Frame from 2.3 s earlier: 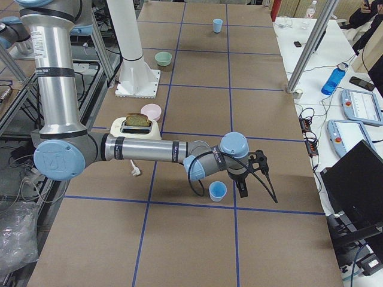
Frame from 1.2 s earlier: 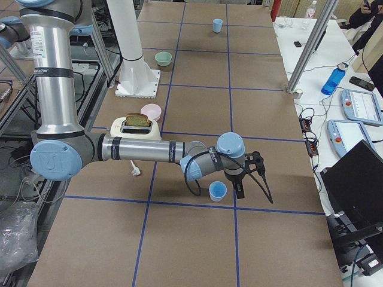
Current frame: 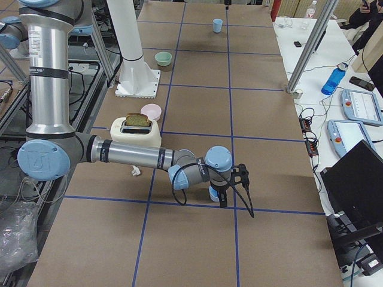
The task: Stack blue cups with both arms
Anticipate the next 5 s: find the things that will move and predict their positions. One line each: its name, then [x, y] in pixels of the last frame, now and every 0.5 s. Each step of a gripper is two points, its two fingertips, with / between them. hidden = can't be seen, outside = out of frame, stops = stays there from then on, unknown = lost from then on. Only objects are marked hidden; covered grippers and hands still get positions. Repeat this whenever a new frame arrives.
robot's left gripper: [230, 6]/[227, 11] [229, 11]/[225, 16] [226, 15]/[223, 20] [223, 17]/[220, 21] [222, 18]/[218, 23] [221, 20]/[218, 24] [219, 24]/[218, 25] [221, 25]/[220, 25] [221, 21]/[220, 21] [220, 19]/[220, 19] [220, 23]/[220, 23]

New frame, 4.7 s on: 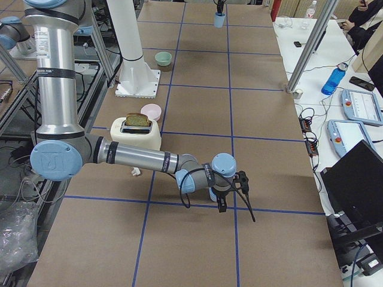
light blue cup: [218, 191] [218, 191] [223, 187] [229, 181] [237, 167] [247, 140] [256, 114] [256, 109] [256, 105] [256, 100] [250, 93]
light blue cup: [219, 20] [220, 25] [218, 34] [215, 43] [212, 53] [210, 64] [208, 75] [207, 78] hidden hidden hidden
robot's left gripper: [220, 19]/[220, 20] [220, 25]/[220, 25] [219, 30]/[219, 30] [218, 37]/[218, 37] [209, 56]/[209, 56] [205, 70]/[205, 70] [207, 73]/[207, 73] [206, 75]/[206, 76] [206, 77]/[206, 77] [205, 74]/[205, 78] [212, 60]/[211, 64]
robot's right gripper: [217, 189]/[221, 208] [217, 189]/[220, 208] [217, 195]/[219, 205] [225, 192]/[225, 193] [243, 173]/[243, 173] [256, 137]/[256, 138] [258, 117]/[258, 117] [257, 112]/[257, 113] [257, 112]/[257, 113] [257, 108]/[257, 108] [251, 92]/[251, 93]

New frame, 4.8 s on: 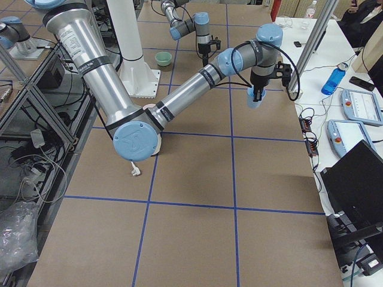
light blue cup: [256, 97] [242, 85] [227, 73] [216, 69] [207, 71] [203, 72] [204, 71] [204, 71] [206, 70] stops
robot's left gripper: [207, 68]/[206, 73] [224, 39]/[223, 43] [235, 15]/[232, 18] [236, 5]/[234, 8] stops
robot's right gripper: [255, 100]/[255, 101] [240, 80]/[240, 80] [225, 70]/[225, 71] [212, 70]/[212, 70] [203, 72]/[202, 73] [200, 74]/[200, 74] [200, 73]/[200, 73] [202, 72]/[202, 73] [205, 72]/[205, 72] stops

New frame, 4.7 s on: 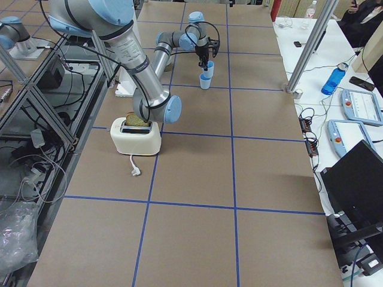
light blue cup: [208, 69] [208, 70] [208, 70] [208, 71] [206, 75] [205, 79] stops
robot's left gripper: [233, 5]/[231, 8] [233, 5]/[231, 8] [233, 5]/[231, 8] [233, 5]/[231, 8] [233, 6]/[231, 8] [233, 6]/[231, 8] [233, 5]/[231, 8] [236, 0]/[233, 3] outside outside outside
robot's right gripper: [206, 71]/[206, 71] [206, 71]/[206, 71] [206, 71]/[206, 72] [206, 71]/[206, 72] [207, 67]/[205, 74] [214, 66]/[212, 76] [233, 82]/[235, 94] [245, 106]/[248, 122] [251, 129]/[254, 148] [250, 142]/[252, 162] [251, 161]/[252, 182]

